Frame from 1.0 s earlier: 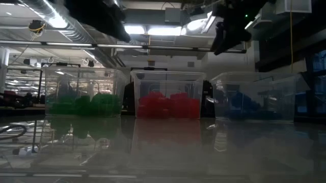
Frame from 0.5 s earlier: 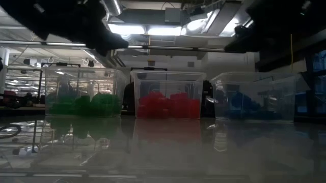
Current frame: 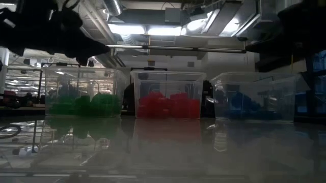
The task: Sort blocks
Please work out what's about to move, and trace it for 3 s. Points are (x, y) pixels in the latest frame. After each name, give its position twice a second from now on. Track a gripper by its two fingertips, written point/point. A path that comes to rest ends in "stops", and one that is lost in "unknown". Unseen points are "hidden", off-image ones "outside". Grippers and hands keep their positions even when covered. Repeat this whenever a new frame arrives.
robot's left gripper: (110, 50)/(110, 50) (102, 51)/(102, 51) (93, 58)/(93, 58) (88, 49)/(88, 49) stops
robot's right gripper: (246, 46)/(245, 45) (254, 52)/(253, 52) (253, 50)/(253, 50) (253, 52)/(252, 52) (253, 62)/(252, 62) stops

